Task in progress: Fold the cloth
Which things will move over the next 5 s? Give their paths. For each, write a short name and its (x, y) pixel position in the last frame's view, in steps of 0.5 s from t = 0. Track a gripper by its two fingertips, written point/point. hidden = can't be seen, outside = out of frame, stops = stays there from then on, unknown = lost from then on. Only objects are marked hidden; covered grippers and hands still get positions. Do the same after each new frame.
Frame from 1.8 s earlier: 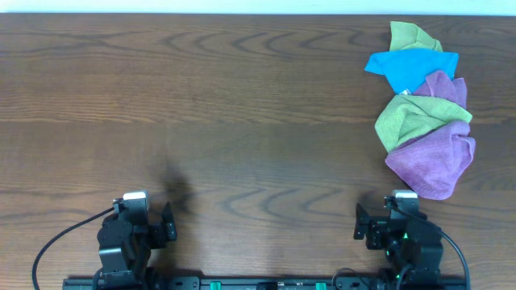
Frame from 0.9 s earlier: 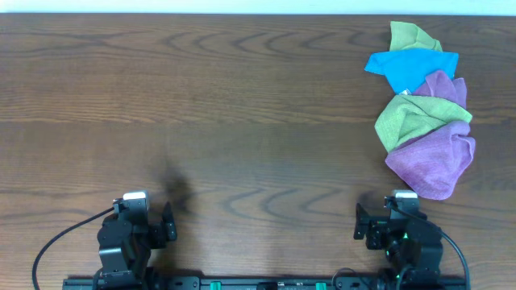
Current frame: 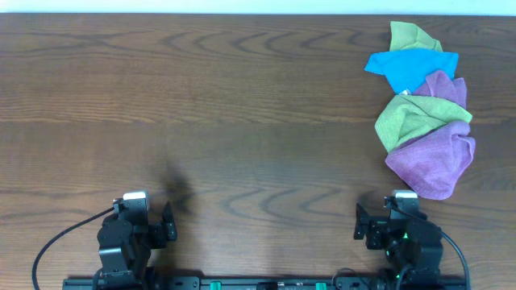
purple cloth: (433, 160) (433, 160) (433, 160) (433, 160) (433, 160) (433, 160) (433, 160) (433, 160) (433, 160) (433, 160) (418, 161)
robot's right gripper: (358, 206)/(399, 206) (358, 206)/(399, 206) (358, 206)/(399, 206) (362, 202)/(403, 203) (386, 178)/(432, 187) (411, 145)/(459, 163) (431, 135)/(473, 161) (437, 120)/(481, 143) (423, 122)/(461, 141) (426, 133)/(447, 143) (451, 134)/(451, 134)

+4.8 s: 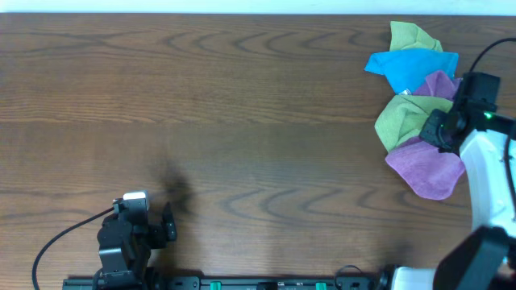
purple cloth: (433, 160) (396, 164) (348, 161) (292, 144) (252, 133) (244, 130) (244, 130) (244, 130) (243, 131) (243, 131) (251, 132)
robot's right gripper: (440, 136)/(440, 136) (443, 144)/(443, 144) (353, 145)/(353, 145) (263, 114)/(275, 108) (256, 122)/(291, 109) (264, 115)/(292, 100) (266, 110)/(289, 94) (261, 111)/(280, 96) (261, 108)/(271, 100) (259, 108)/(259, 108) (297, 99)/(297, 99)

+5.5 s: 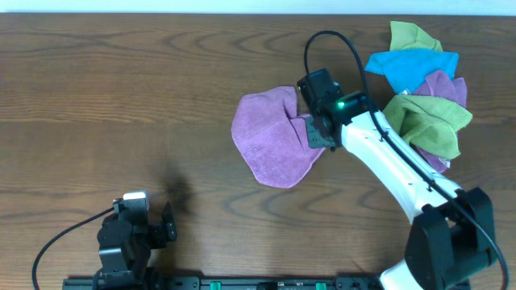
purple cloth: (277, 138) (286, 147) (288, 148) (289, 150) (290, 151) stops
robot's left gripper: (131, 207)/(170, 205) (127, 208)/(166, 204) (132, 205)/(171, 203) (165, 190)/(197, 196) (189, 161)/(210, 158) (224, 169)/(240, 158) (239, 171)/(256, 161) (247, 170)/(265, 162) (251, 170)/(270, 162) (256, 173)/(278, 166) (259, 176)/(282, 168)
robot's right gripper: (330, 136)/(330, 136) (341, 177)/(341, 177) (331, 171)/(354, 176) (327, 155)/(353, 160) (322, 157)/(348, 162) stops

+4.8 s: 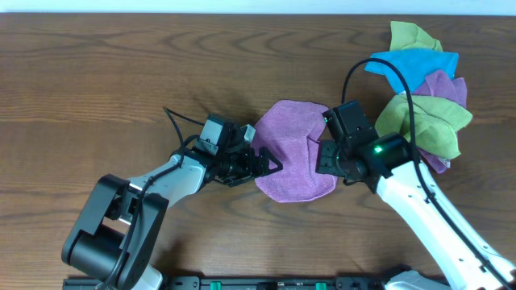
robot's left gripper: (259, 175)/(281, 168) (269, 170)/(288, 163) (277, 180)/(294, 172) (284, 171)/(300, 162) (276, 188)/(294, 177) (269, 198)/(290, 189) (280, 207)/(299, 203) (288, 204)/(288, 204) (269, 195)/(270, 194) (260, 191)/(260, 191) (260, 191)/(260, 191)
robot's right gripper: (321, 158)/(344, 162) (321, 159)/(345, 163) (326, 163)/(349, 167) (327, 166)/(351, 169) (327, 166)/(351, 170) (327, 166)/(351, 170) (327, 167)/(351, 170) (327, 165)/(352, 169) (318, 156)/(342, 157) (318, 167)/(340, 166) (327, 170)/(330, 170)

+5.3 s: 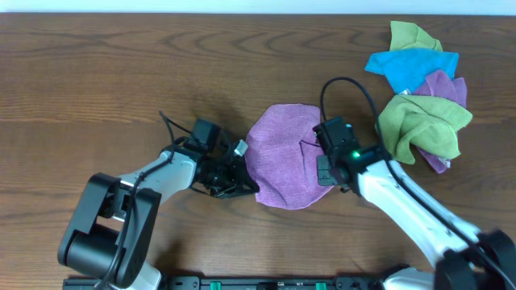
purple cloth: (286, 156) (292, 131) (276, 85) (262, 70) (270, 98) (280, 126) (279, 128) (279, 128) (282, 129) (286, 132) (283, 139)
robot's left gripper: (258, 189)/(259, 189) (262, 124)/(263, 124) (242, 65)/(242, 65) (215, 59)/(216, 59) (216, 101)/(216, 101) (231, 147)/(235, 146) (238, 176)/(252, 168) (258, 180)/(275, 173) (274, 172)/(289, 165) (287, 180)/(287, 180) (264, 166)/(264, 166)
robot's right gripper: (336, 170)/(336, 170) (333, 127)/(333, 127) (327, 75)/(327, 75) (322, 55)/(322, 55) (325, 93)/(325, 93) (316, 116)/(316, 116) (316, 116)/(316, 116) (316, 116)/(316, 116) (316, 116)/(316, 116) (317, 117)/(317, 117) (327, 146)/(327, 146)

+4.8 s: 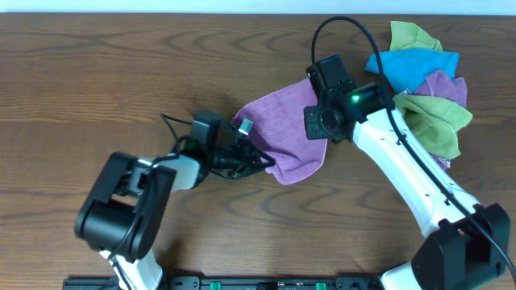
purple cloth: (285, 131) (281, 150) (278, 165) (272, 158) (263, 148) (261, 142) (256, 139) (256, 139) (256, 139) stops
robot's left gripper: (271, 164)/(272, 164) (258, 183)/(258, 183) (249, 199)/(249, 198) (239, 173)/(239, 173) (229, 157)/(230, 157) (227, 148)/(228, 147) (219, 138)/(219, 138) (216, 142)/(220, 140) (203, 144)/(223, 133) (209, 128)/(217, 123) (225, 124)/(225, 124)
robot's right gripper: (322, 127)/(322, 127) (329, 166)/(329, 166) (333, 194)/(333, 194) (323, 159)/(323, 159) (313, 137)/(313, 137) (309, 125)/(309, 125) (306, 122)/(306, 122) (305, 123)/(314, 122) (302, 134)/(331, 132) (310, 132)/(350, 131) (314, 138)/(351, 148)

